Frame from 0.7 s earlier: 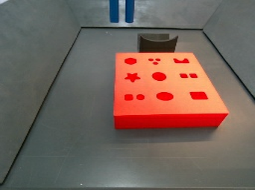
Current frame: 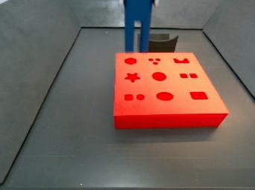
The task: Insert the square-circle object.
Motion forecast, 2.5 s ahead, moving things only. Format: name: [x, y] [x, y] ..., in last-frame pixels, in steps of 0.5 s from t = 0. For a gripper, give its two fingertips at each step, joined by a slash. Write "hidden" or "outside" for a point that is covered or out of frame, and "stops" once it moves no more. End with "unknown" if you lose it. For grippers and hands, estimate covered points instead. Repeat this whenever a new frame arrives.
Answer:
blue two-pronged square-circle peg: [138, 15] [151, 45] [148, 62] [141, 72] [136, 80] [133, 85]
robot gripper: [122, 6]/[156, 6] [137, 42]/[167, 42] [136, 59]/[164, 59] [129, 69]/[156, 69] [124, 77]/[150, 77] [122, 82]/[147, 82]

